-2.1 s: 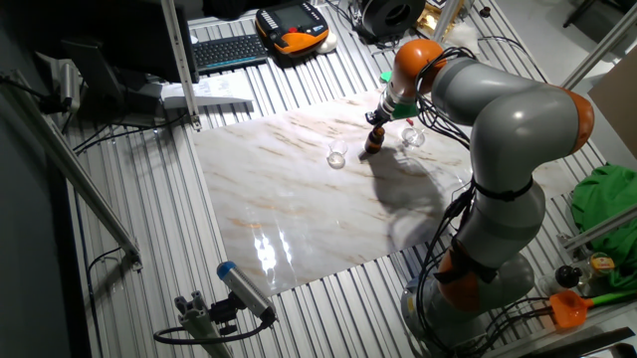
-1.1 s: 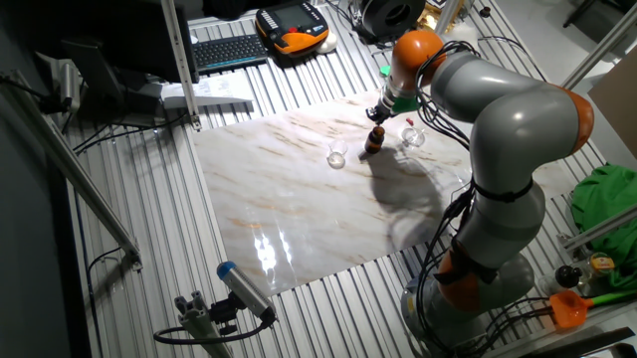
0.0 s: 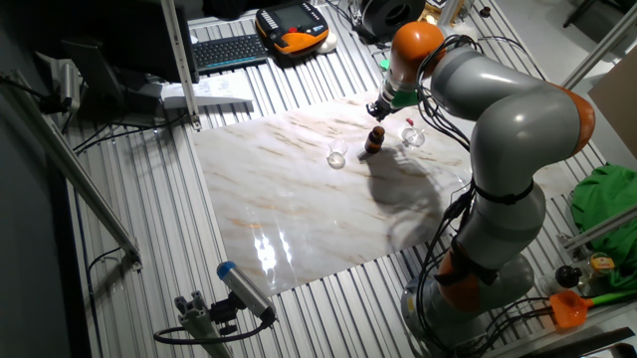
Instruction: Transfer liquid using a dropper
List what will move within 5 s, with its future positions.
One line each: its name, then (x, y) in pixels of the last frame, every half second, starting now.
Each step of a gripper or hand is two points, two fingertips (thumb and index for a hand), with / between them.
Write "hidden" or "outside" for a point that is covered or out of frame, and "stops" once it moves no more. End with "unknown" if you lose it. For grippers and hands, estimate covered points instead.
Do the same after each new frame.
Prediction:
glass dropper with red bulb: (377, 130) (377, 128) (377, 126) (376, 123) (376, 121) (374, 120) (372, 118) (370, 117) (366, 115) (359, 118) (349, 132)
gripper: (376, 118)/(379, 117) (376, 115)/(379, 115) (374, 114)/(377, 114) (373, 111)/(376, 110) (371, 109)/(374, 109) (370, 108)/(372, 107) (368, 107)/(370, 106) (366, 105)/(368, 105) (362, 104)/(365, 104) stops

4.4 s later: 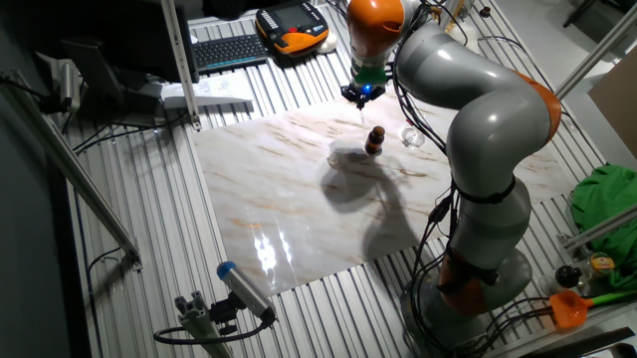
glass dropper with red bulb: (361, 115) (351, 129) (340, 143) (324, 144) stops
human hand: outside outside outside outside outside outside outside outside outside (273, 17)/(275, 26) (257, 19)/(260, 29)

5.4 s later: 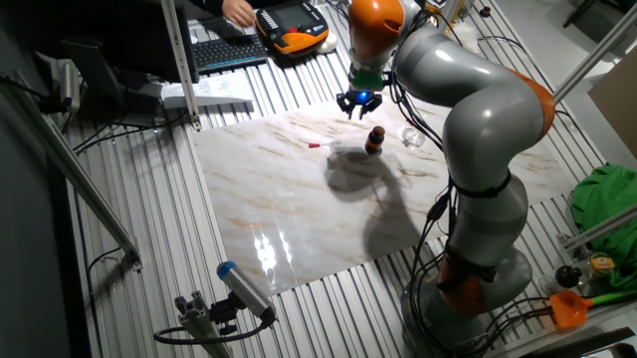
gripper: (349, 116)/(358, 117) (342, 118)/(351, 119) (342, 115)/(350, 117) (342, 112)/(350, 115) (346, 108)/(355, 109) (360, 105)/(369, 106) (372, 96)/(381, 96) (385, 93)/(394, 91) (387, 93)/(393, 92) (386, 93)/(395, 91) (392, 94)/(401, 91)

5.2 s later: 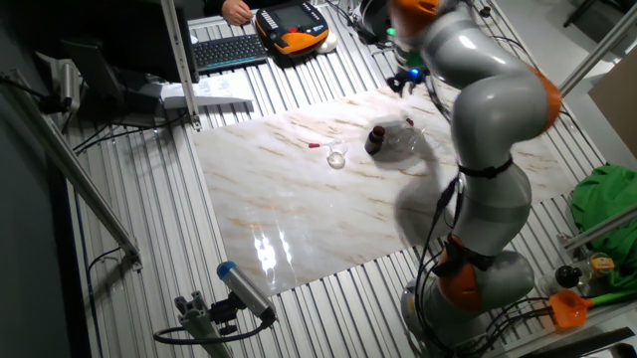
gripper: (399, 95)/(407, 92) (404, 96)/(413, 93) (405, 96)/(413, 93) (402, 103)/(410, 101) (401, 110)/(410, 108) (401, 115)/(410, 113) (401, 114)/(409, 112) (401, 114)/(409, 112) (401, 114)/(409, 112) (401, 119)/(409, 117) (399, 121)/(413, 117)

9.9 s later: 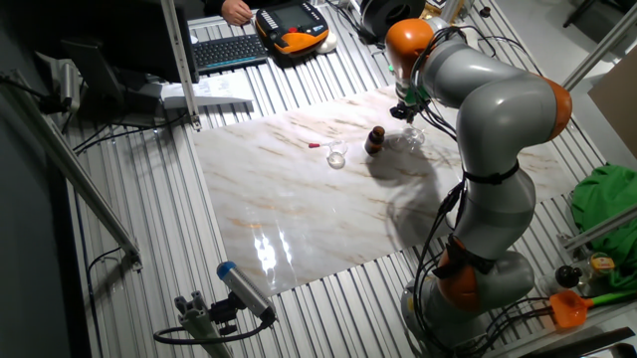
gripper: (405, 120)/(408, 119) (405, 119)/(408, 119) (403, 121)/(411, 118) (403, 120)/(410, 118) (402, 116)/(410, 113) (402, 116)/(410, 113) (402, 116)/(410, 113) (404, 115)/(407, 114) (406, 112)/(409, 111) (408, 111)/(409, 111) (413, 107)/(413, 107)

